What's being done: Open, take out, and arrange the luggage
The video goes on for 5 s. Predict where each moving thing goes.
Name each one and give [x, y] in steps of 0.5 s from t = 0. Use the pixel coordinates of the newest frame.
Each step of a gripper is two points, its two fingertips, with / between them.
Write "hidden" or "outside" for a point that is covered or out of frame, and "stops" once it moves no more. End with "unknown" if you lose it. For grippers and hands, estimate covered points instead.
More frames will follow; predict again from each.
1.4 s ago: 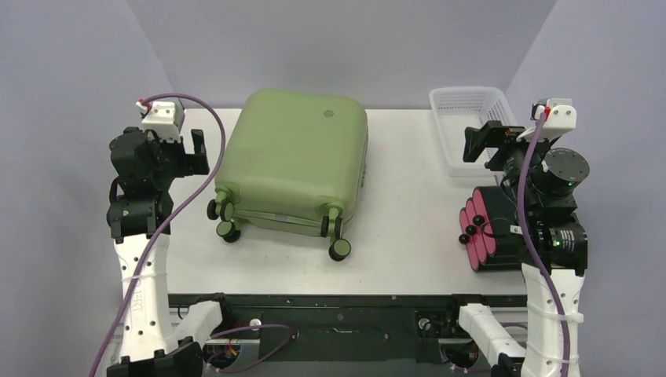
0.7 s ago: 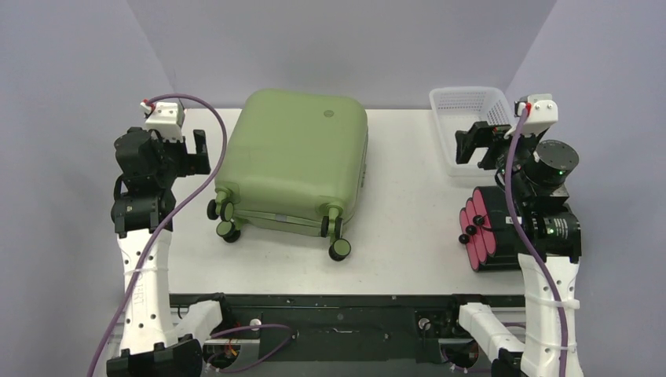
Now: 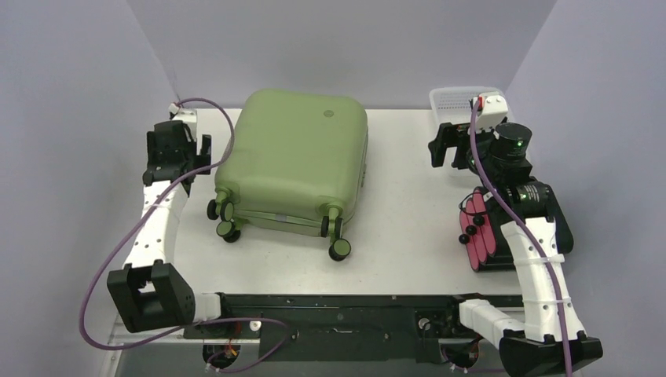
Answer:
green hard-shell suitcase: [291, 167] [308, 167] [324, 167] [341, 168] stops
left gripper: [207, 135]/[187, 136] [233, 146]/[215, 142] [259, 156]/[243, 148] [288, 172]/[273, 159] [289, 175]/[278, 157] [274, 192]/[265, 167] [269, 163]/[257, 139] [265, 132]/[249, 109] [267, 108]/[247, 85] [272, 118]/[249, 93] [276, 130]/[250, 104]
right gripper: [434, 166]/[458, 168] [428, 162]/[450, 164] [421, 158]/[442, 160] [416, 158]/[436, 158] [419, 162]/[438, 162] [422, 172]/[442, 171] [427, 184]/[446, 182] [432, 197]/[450, 193] [433, 213]/[451, 206] [424, 207]/[426, 191] [413, 197]/[397, 171]

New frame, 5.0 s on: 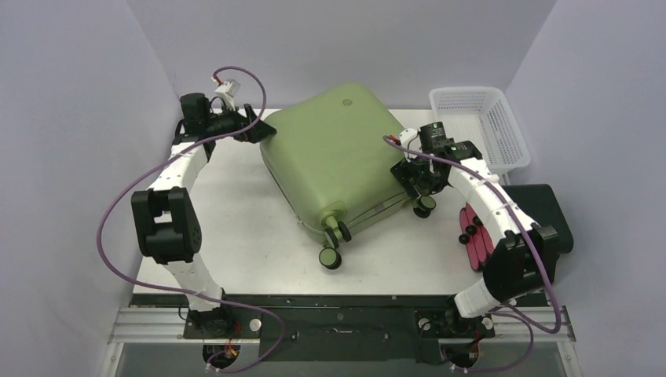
green hard-shell suitcase: [342, 166] [333, 159] [324, 153] [318, 149] [318, 149] [318, 151] [317, 153] stops
left gripper: [276, 131]/[250, 105] [270, 118]/[243, 93] [264, 105]/[237, 81] [262, 99]/[234, 77] [265, 104]/[235, 83] [265, 106]/[233, 87] [264, 108]/[232, 91] [264, 109]/[232, 92] [264, 109]/[232, 93] [264, 110]/[232, 95] [262, 116]/[230, 101]
right gripper: [412, 197]/[395, 170] [409, 191]/[391, 164] [406, 185]/[387, 159] [407, 174]/[390, 147] [415, 160]/[400, 130] [415, 163]/[397, 136] [415, 164]/[396, 134] [413, 153]/[400, 122] [400, 172]/[385, 142] [399, 171]/[382, 146] [404, 166]/[385, 142]

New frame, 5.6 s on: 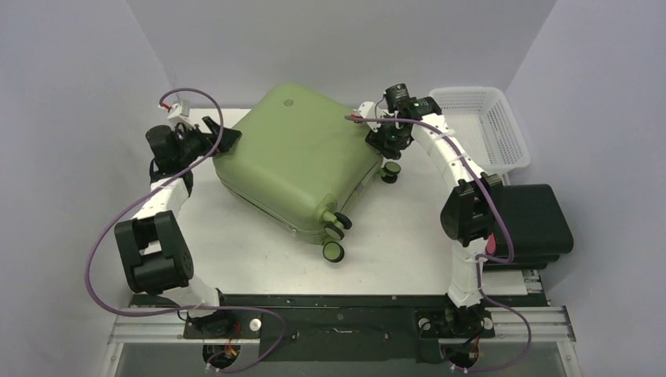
green hard-shell suitcase: [299, 164] [278, 166] [269, 166] [267, 166] [265, 165] [265, 163] [267, 160] [272, 155] [276, 150] stops
left gripper: [240, 134]/[207, 117] [219, 140]/[186, 125] [233, 154]/[196, 136] [237, 160]/[202, 142] [220, 151]/[186, 133] [201, 140]/[168, 122] [207, 144]/[174, 125] [224, 143]/[196, 124] [240, 141]/[217, 123] stops
right gripper: [388, 157]/[367, 139] [364, 151]/[345, 136] [359, 152]/[340, 135] [391, 159]/[370, 135] [346, 214]/[333, 174] [290, 266]/[289, 213] [294, 240]/[306, 199] [299, 230]/[320, 194] [301, 221]/[331, 191] [292, 219]/[323, 196] [292, 213]/[321, 196]

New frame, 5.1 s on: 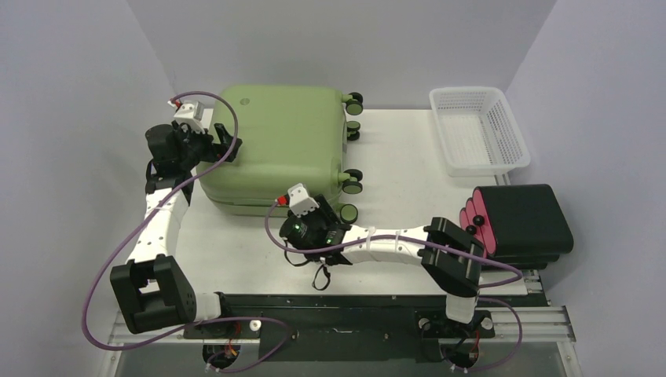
green hard-shell suitcase: [276, 150] [276, 150] [276, 150] [276, 150] [282, 148] [287, 149] stops
left gripper: [241, 142]/[219, 124] [243, 142]/[220, 124] [247, 145]/[223, 126] [248, 146]/[224, 127] [279, 151]/[258, 129] [298, 149]/[281, 127] [311, 143]/[299, 125] [328, 139]/[319, 119] [363, 134]/[355, 107] [390, 140]/[381, 113] [396, 152]/[385, 123]
right gripper: [292, 211]/[321, 196] [294, 208]/[323, 192] [291, 210]/[315, 198] [289, 211]/[313, 202] [316, 204]/[335, 191] [337, 196]/[351, 181] [354, 188]/[363, 173] [366, 185]/[371, 166] [371, 186]/[374, 164] [382, 185]/[385, 168] [390, 187]/[395, 174]

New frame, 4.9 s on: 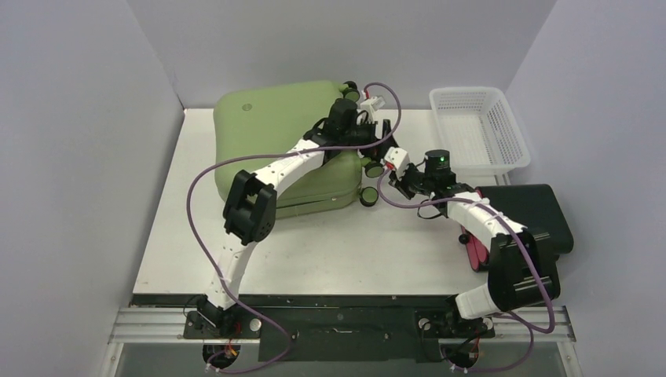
green hard-shell suitcase: [289, 150] [283, 150] [268, 147] [254, 144] [246, 143] stops
left gripper: [396, 146]/[387, 120] [392, 167]/[377, 129] [360, 152]/[339, 115] [328, 137]/[300, 101] [300, 123]/[264, 89] [262, 101]/[220, 78] [263, 103]/[221, 81] [263, 107]/[222, 85] [263, 109]/[222, 87] [263, 110]/[223, 88] [265, 112]/[227, 90]
right gripper: [392, 185]/[396, 172] [383, 191]/[391, 180] [357, 191]/[368, 188] [331, 191]/[345, 196] [312, 195]/[329, 205] [307, 204]/[324, 214] [302, 214]/[317, 195] [296, 216]/[313, 199] [299, 212]/[314, 200] [298, 209]/[313, 197] [300, 204]/[314, 194]

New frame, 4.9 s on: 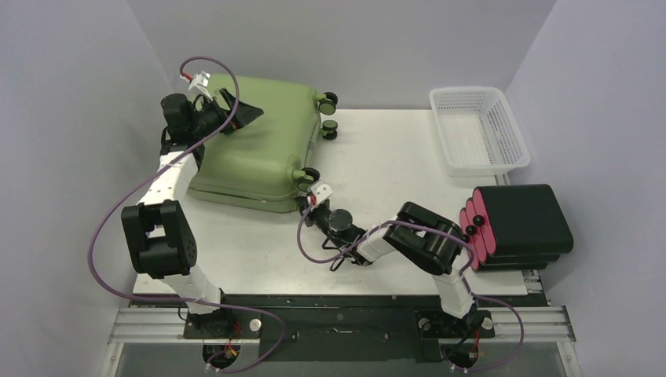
green hard-shell suitcase: [246, 143] [246, 142] [248, 142] [248, 142] [248, 142] [248, 142] [245, 142] [239, 143] [235, 144] stops
left gripper: [263, 111]/[224, 90] [274, 116]/[240, 94] [283, 121]/[251, 97] [307, 134]/[278, 104] [340, 151]/[319, 117] [345, 168]/[328, 132] [336, 177]/[319, 140] [323, 184]/[304, 145] [313, 181]/[291, 140] [305, 175]/[280, 134] [299, 172]/[272, 130]
right gripper: [298, 206]/[312, 196] [307, 196]/[322, 186] [314, 187]/[331, 176] [315, 186]/[336, 169] [319, 184]/[338, 164] [327, 181]/[342, 160] [324, 173]/[342, 151] [319, 178]/[337, 158] [299, 188]/[321, 165] [286, 193]/[312, 170] [279, 195]/[305, 174]

